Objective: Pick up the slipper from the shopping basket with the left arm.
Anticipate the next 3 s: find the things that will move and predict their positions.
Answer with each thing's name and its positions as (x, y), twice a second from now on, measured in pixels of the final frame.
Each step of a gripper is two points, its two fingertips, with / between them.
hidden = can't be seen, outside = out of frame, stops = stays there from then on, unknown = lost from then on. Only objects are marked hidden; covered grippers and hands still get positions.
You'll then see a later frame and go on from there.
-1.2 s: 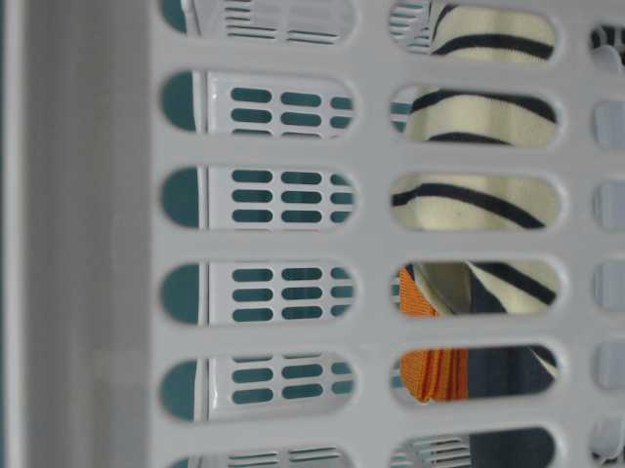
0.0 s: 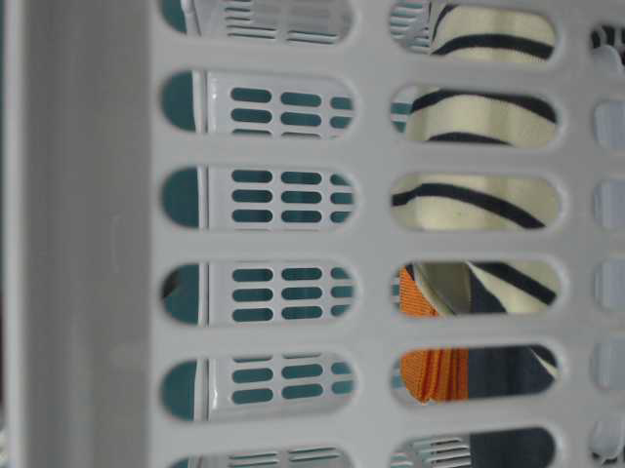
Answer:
cream and navy striped slipper: (492, 224) (494, 223) (497, 221) (363, 201) (7, 152) (2, 159) (1, 166)
black and white robot gripper: (161, 239)/(180, 275) (293, 221)/(294, 263) (424, 204)/(409, 251) (506, 193)/(481, 244) outside outside outside

